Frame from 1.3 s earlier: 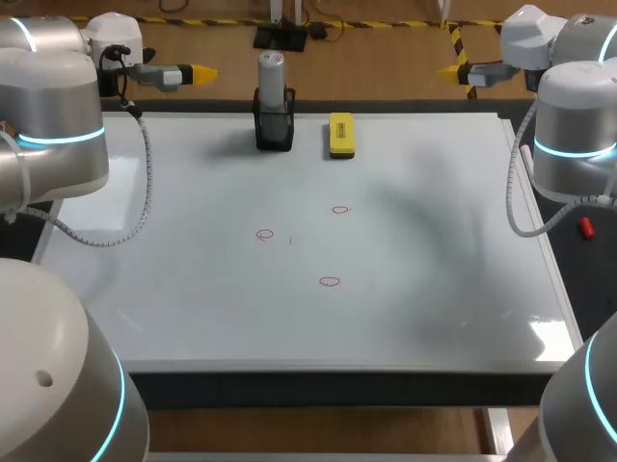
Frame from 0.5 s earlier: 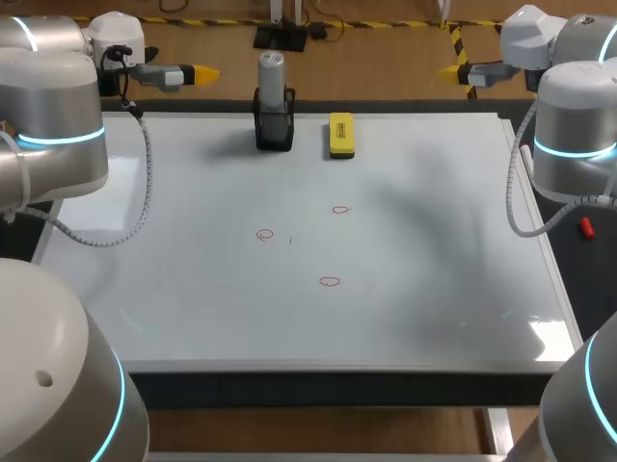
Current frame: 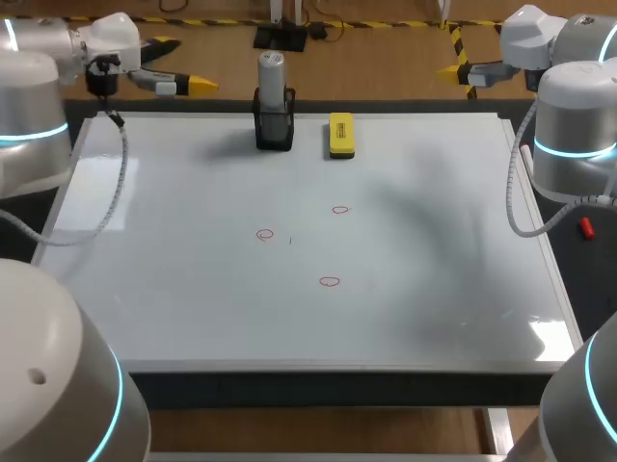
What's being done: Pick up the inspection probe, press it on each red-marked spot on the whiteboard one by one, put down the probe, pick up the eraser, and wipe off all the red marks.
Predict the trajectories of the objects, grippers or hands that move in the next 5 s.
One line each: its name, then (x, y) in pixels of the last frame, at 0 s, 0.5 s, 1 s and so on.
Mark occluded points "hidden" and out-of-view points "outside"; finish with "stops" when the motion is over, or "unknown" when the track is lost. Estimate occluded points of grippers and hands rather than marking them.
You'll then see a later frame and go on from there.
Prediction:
grey inspection probe: (273, 98) (273, 98) (273, 98) (273, 98) (273, 98) (273, 98) (273, 97) (272, 95) (267, 80) (260, 62) (254, 44)
robot's left gripper: (196, 62) (211, 62) (235, 66) (257, 71) (276, 73) (286, 73) (284, 74) (284, 72) (282, 59) (278, 40) (269, 14)

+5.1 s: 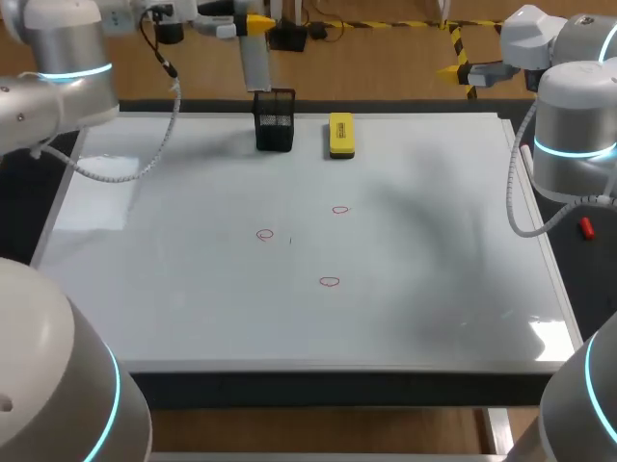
grey inspection probe: (253, 40) (218, 57) (184, 74) (155, 90) stops
robot's left gripper: (263, 10) (220, 19) (182, 45) (161, 62) stops
robot's right gripper: (467, 52) (468, 52) (468, 52) (468, 52) (468, 52) (445, 63) (425, 69) (405, 76) (405, 74) (389, 87) (369, 104)

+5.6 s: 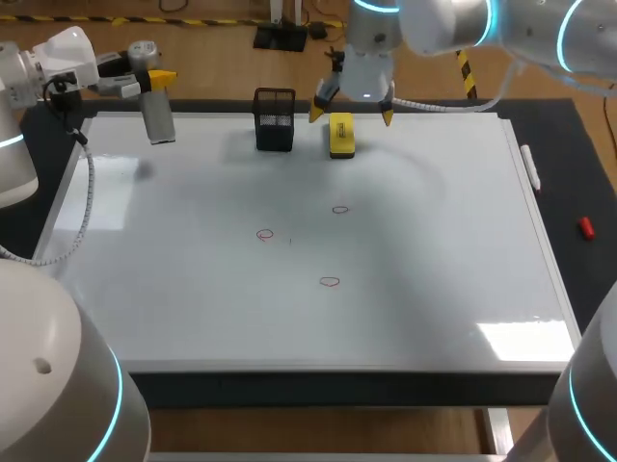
grey inspection probe: (152, 92) (152, 92) (152, 92) (152, 92) (152, 92) (152, 92) (152, 92) (154, 92) (163, 92) (206, 105) (250, 118)
yellow whiteboard eraser: (341, 136) (341, 136) (342, 136) (357, 135) (393, 133) (429, 135) (460, 150) stops
robot's left gripper: (159, 63) (159, 63) (159, 63) (159, 63) (159, 63) (159, 63) (159, 63) (159, 63) (165, 64) (214, 78) (260, 90)
robot's right gripper: (350, 124) (346, 133) (345, 135) (349, 132) (382, 124) (431, 134) (463, 150) stops

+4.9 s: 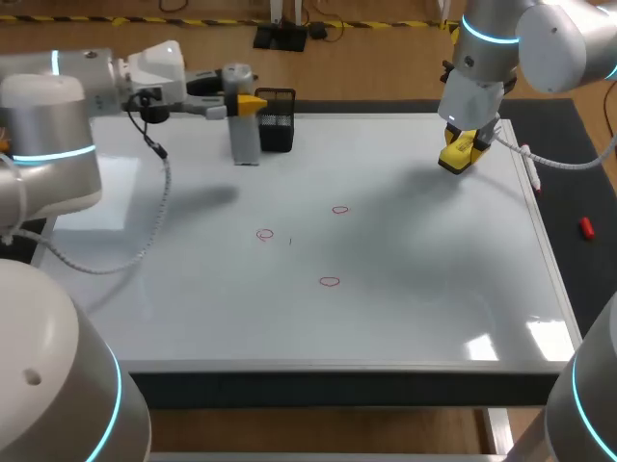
grey inspection probe: (242, 115) (282, 131) (314, 147) (331, 157) (337, 163) (340, 167) (340, 169) (340, 169) (340, 169) (336, 161) (312, 143)
robot's left gripper: (252, 87) (295, 104) (329, 121) (346, 133) (353, 140) (356, 144) (356, 146) (356, 147) (356, 146) (354, 142) (326, 116)

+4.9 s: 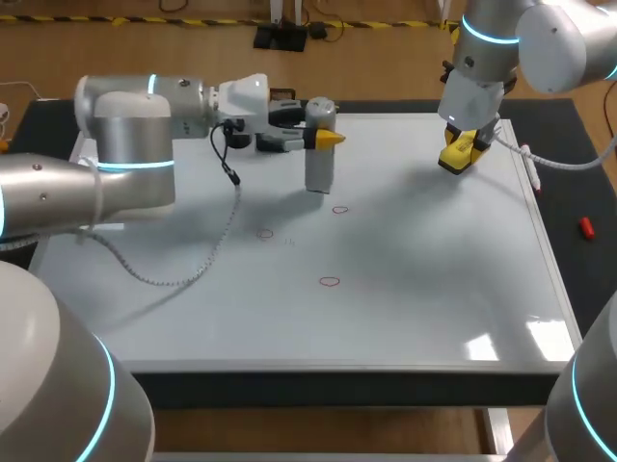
grey inspection probe: (320, 145) (277, 135) (224, 131) (184, 135) (175, 138) stops
yellow whiteboard eraser: (463, 151) (463, 151) (463, 151) (463, 151) (449, 152) (406, 164) (360, 185) (335, 198) (325, 205) (329, 207) (341, 203)
robot's left gripper: (335, 121) (292, 109) (233, 104) (190, 107) (182, 111) stops
robot's right gripper: (464, 151) (464, 151) (464, 151) (464, 151) (461, 150) (406, 163) (357, 187) (334, 200) (325, 207) (327, 210) (341, 206)

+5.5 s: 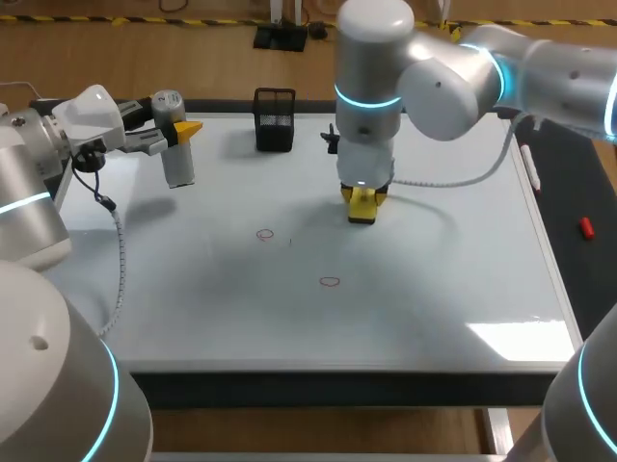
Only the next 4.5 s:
grey inspection probe: (174, 139) (174, 139) (174, 139) (174, 139) (174, 139) (193, 153) (223, 177) (248, 195) (255, 194) (260, 194)
yellow whiteboard eraser: (363, 197) (376, 180) (412, 160) (423, 155) stops
robot's left gripper: (182, 111) (182, 111) (182, 111) (182, 111) (182, 111) (201, 127) (235, 160) (257, 169) (266, 169) (270, 171)
robot's right gripper: (365, 199) (377, 182) (413, 162) (424, 156) stops

